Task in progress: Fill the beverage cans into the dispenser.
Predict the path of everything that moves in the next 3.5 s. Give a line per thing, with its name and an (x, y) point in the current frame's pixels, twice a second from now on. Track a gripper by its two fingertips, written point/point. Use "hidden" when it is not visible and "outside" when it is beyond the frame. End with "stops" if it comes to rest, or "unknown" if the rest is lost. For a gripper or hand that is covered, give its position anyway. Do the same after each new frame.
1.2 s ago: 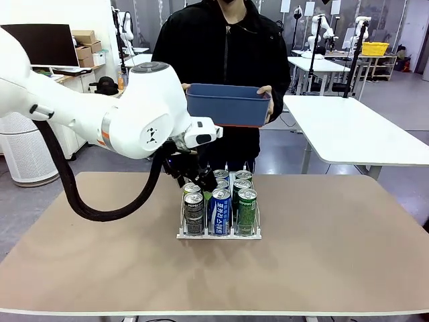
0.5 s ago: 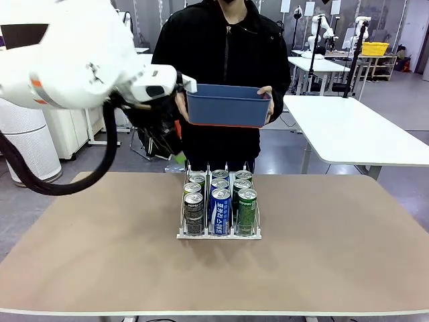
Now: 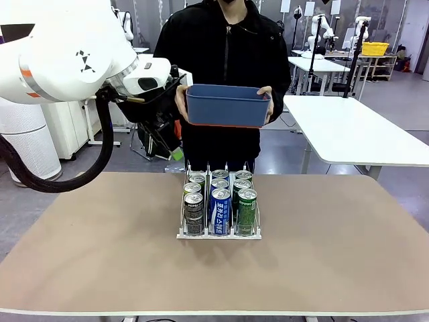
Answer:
robot's left gripper: (178, 159)/(161, 143) (178, 159)/(162, 144) (141, 109)/(130, 100) (112, 32)/(104, 28) (122, 12)/(112, 5) (126, 16)/(116, 8) stops

